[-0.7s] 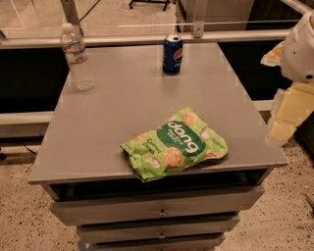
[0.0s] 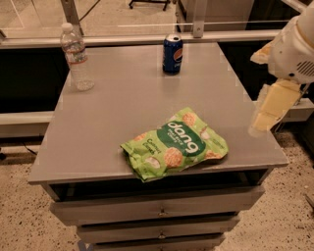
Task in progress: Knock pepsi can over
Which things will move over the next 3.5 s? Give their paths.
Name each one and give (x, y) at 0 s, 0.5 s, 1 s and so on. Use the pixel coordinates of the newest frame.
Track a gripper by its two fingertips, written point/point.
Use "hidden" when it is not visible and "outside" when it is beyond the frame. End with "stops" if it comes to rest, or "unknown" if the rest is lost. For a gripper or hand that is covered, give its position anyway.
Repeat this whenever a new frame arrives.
blue pepsi can: (173, 54) (173, 54) (173, 54) (173, 54) (173, 54) (166, 54) (146, 61) (128, 68)
robot gripper: (255, 133)/(252, 58) (223, 117)/(230, 56) (191, 101)/(208, 53) (166, 86)/(188, 50) (156, 76)/(178, 48) (151, 76)/(170, 47) (148, 80)/(162, 47) (147, 83)/(157, 46)

